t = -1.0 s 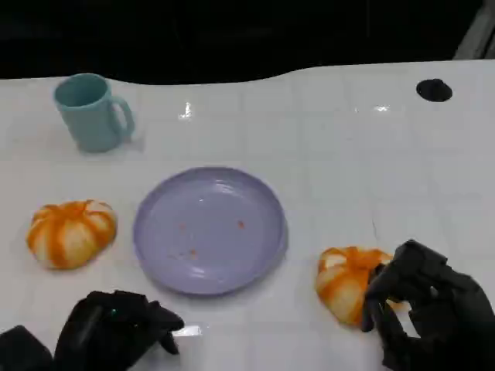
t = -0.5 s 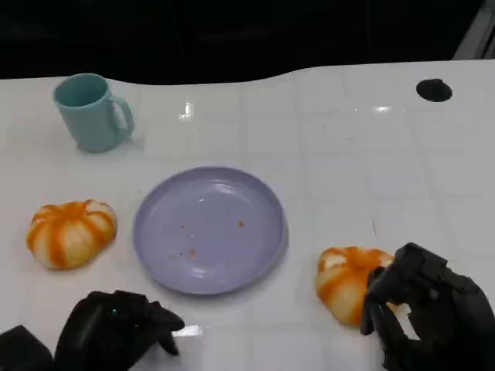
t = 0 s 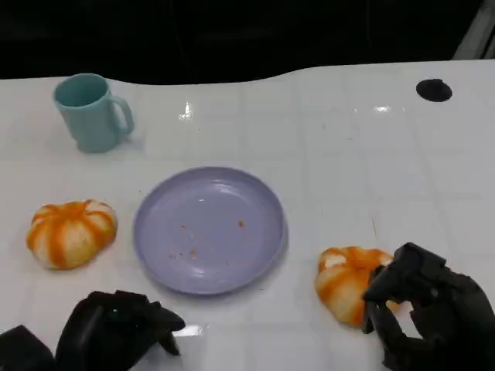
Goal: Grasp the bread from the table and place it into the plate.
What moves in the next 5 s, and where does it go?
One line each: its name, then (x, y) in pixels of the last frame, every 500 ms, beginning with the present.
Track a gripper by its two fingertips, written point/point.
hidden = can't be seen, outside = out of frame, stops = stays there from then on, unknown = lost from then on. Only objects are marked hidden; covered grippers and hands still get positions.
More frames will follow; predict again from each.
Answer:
orange striped bread bun: (360, 286) (360, 286) (360, 286) (360, 286) (360, 286) (360, 286) (357, 282) (351, 270) (344, 254) (314, 228) (259, 207)
left gripper: (178, 354)/(183, 325) (179, 353)/(185, 323) (179, 352)/(185, 323) (179, 351)/(185, 321) (177, 350)/(184, 321) (177, 350)/(184, 321) (178, 352)/(185, 321) (180, 355)/(186, 322) (182, 358)/(186, 322) (185, 360)/(187, 322) (187, 361)/(188, 323)
right gripper: (369, 304)/(364, 298) (357, 302)/(337, 263) (367, 321)/(331, 237) (370, 334)/(326, 240) (366, 326)/(323, 244) (368, 325)/(326, 248) (359, 315)/(323, 254) (347, 296)/(322, 256) (340, 287)/(320, 245) (314, 263)/(294, 222) (262, 243)/(238, 203)

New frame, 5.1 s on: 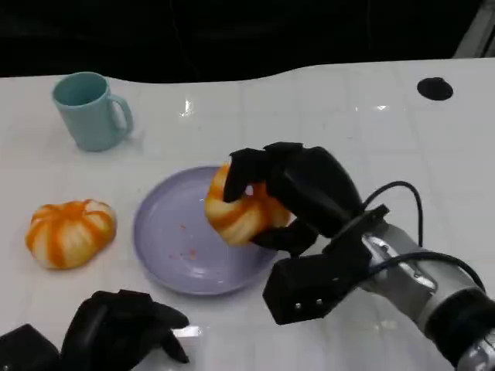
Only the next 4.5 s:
orange striped bread bun: (247, 203) (237, 209) (227, 217) (223, 229) stops
left gripper: (187, 361)/(188, 323) (189, 362)/(190, 324) (190, 363)/(191, 324) (191, 362)/(191, 324) (192, 361)/(192, 323) (192, 361)/(192, 321) (192, 365)/(192, 326) (192, 369)/(191, 329) (190, 369)/(187, 331) (188, 369)/(186, 331)
right gripper: (251, 239)/(227, 199) (247, 238)/(215, 198) (242, 236)/(206, 194) (243, 236)/(207, 181) (258, 239)/(222, 179) (297, 261)/(267, 219) (338, 294)/(320, 290) (360, 313)/(346, 316) (368, 311)/(353, 313) (370, 310)/(356, 311)

